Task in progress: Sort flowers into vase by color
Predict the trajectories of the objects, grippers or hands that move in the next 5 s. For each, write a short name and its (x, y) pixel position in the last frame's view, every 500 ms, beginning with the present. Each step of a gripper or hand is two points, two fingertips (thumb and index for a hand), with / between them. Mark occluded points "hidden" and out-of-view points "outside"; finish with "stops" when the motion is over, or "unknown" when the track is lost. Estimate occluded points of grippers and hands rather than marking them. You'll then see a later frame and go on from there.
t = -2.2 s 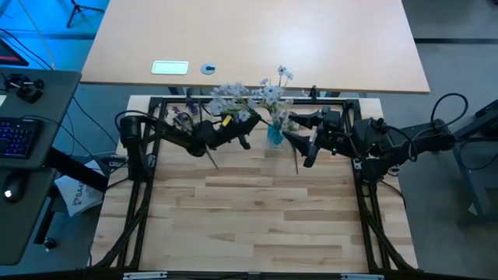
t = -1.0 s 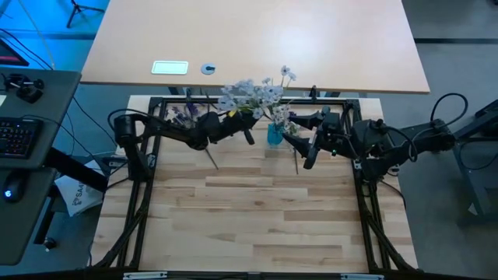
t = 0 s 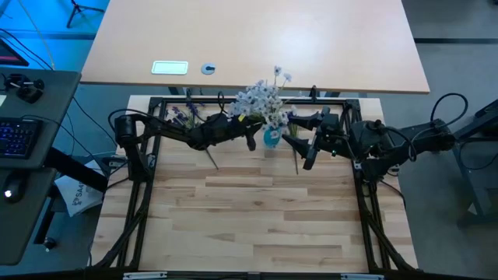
white flower bunch: (254, 107) (261, 110) (262, 111) (265, 112) stops
purple flower bunch with long leaves: (191, 128) (191, 128) (191, 128) (191, 128) (191, 128) (191, 128) (191, 128) (191, 128) (192, 128) (194, 126) (197, 117)
robot's left gripper: (266, 120)/(267, 123) (268, 121)/(271, 130) (259, 114)/(262, 125) (264, 126)/(264, 127) (263, 125)/(264, 128) (244, 121)/(247, 131) (200, 146)/(207, 150) (190, 144)/(199, 145) (196, 144)/(204, 142) (195, 146)/(203, 143) (197, 133)/(197, 133)
robot's right gripper: (282, 135)/(289, 120) (282, 136)/(289, 120) (282, 137)/(289, 121) (282, 138)/(289, 122) (282, 138)/(289, 123) (282, 139)/(288, 123) (283, 141)/(289, 126) (283, 144)/(290, 129) (284, 145)/(291, 130) (283, 147)/(289, 132) (274, 158)/(279, 142)

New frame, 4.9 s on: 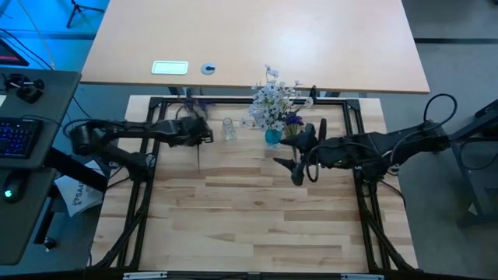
purple flower bunch with long leaves: (195, 124) (204, 89) (217, 72) (227, 70) (226, 67) (230, 72) (234, 78) (232, 96) stops
robot's left gripper: (197, 139)/(198, 139) (205, 104)/(205, 104) (222, 97)/(222, 97) (230, 96)/(230, 96) (229, 90)/(229, 90) (231, 96)/(231, 96) (234, 101)/(234, 101) (228, 112)/(230, 114) (211, 111)/(215, 117) (206, 118)/(208, 123) (213, 118)/(215, 121)
robot's right gripper: (274, 159)/(279, 143) (274, 144)/(278, 128) (270, 142)/(275, 126) (266, 145)/(271, 129) (266, 148)/(270, 131) (266, 147)/(271, 130) (270, 145)/(274, 128) (270, 146)/(274, 129) (271, 147)/(275, 130) (293, 156)/(298, 144) (295, 168)/(305, 162)

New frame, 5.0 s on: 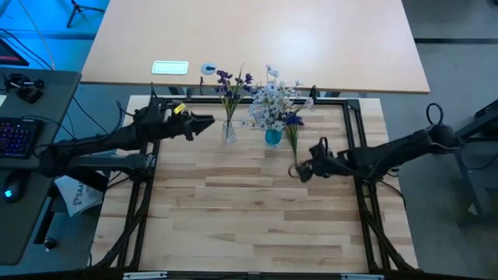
dense purple flower bunch: (293, 134) (293, 134) (293, 134) (309, 140) (293, 166) (259, 134) (231, 109) (224, 118) (217, 126) (213, 130) (213, 127)
robot's left gripper: (213, 118)/(215, 121) (213, 111)/(214, 113) (213, 112)/(215, 115) (200, 104)/(201, 109) (191, 104)/(191, 109) (194, 115)/(193, 122) (205, 126)/(202, 135) (220, 134)/(218, 145) (228, 133)/(226, 144) (230, 132)/(229, 144) (231, 134)/(231, 136)
robot's right gripper: (295, 168)/(305, 162) (295, 146)/(306, 143) (289, 146)/(300, 143) (316, 149)/(317, 148) (305, 180)/(305, 180) (253, 194)/(253, 194) (234, 130)/(234, 130) (224, 137)/(224, 137) (225, 145)/(225, 145) stops

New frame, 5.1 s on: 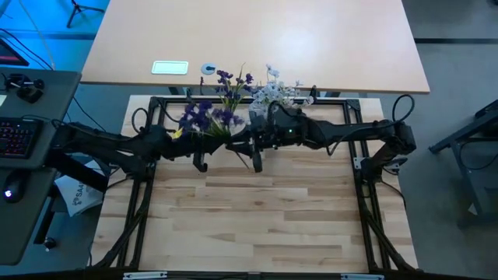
dense purple flower bunch: (212, 126) (201, 107) (200, 100) (207, 97) (213, 97) (213, 105) (213, 112) stops
robot's left gripper: (231, 132)/(231, 133) (206, 117)/(207, 117) (211, 108)/(211, 108) (218, 101)/(218, 101) (222, 105)/(222, 105) (221, 109)/(224, 114) (212, 108)/(217, 116) (203, 105)/(209, 112) (202, 92)/(206, 100) (212, 118)/(212, 123) (220, 142)/(220, 142)
robot's right gripper: (227, 149)/(226, 144) (252, 135)/(254, 116) (269, 142)/(275, 124) (270, 141)/(276, 124) (270, 141)/(277, 124) (272, 142)/(278, 124) (272, 142)/(278, 125) (272, 141)/(277, 123) (272, 141)/(277, 123) (290, 134)/(295, 116) (302, 171)/(302, 168)

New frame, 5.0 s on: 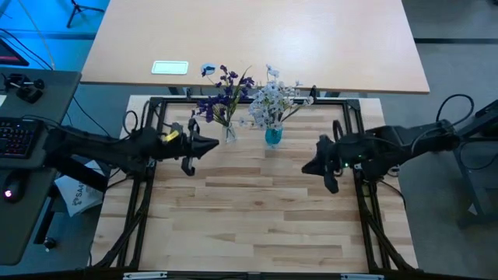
robot's left gripper: (220, 142)/(220, 142) (203, 142)/(203, 142) (196, 147)/(196, 147) (196, 147)/(196, 147) (197, 147)/(197, 147) (197, 147)/(197, 147) (197, 147)/(197, 147) (197, 147)/(197, 147) (194, 147)/(194, 147) (195, 153)/(195, 153) (195, 153)/(195, 153)
robot's right gripper: (302, 171)/(302, 168) (307, 164)/(307, 163) (310, 167)/(310, 166) (318, 177)/(318, 176) (321, 169)/(321, 169) (310, 168)/(310, 168) (312, 177)/(312, 177) (311, 181)/(311, 181) (314, 178)/(314, 178) stops

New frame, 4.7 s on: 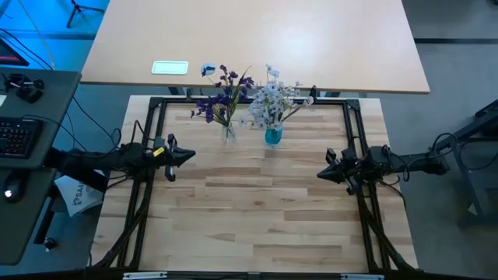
human hand: outside outside outside outside outside outside outside (0, 223)/(12, 218) (0, 198)/(12, 184) (0, 187)/(10, 174) (0, 186)/(9, 174)

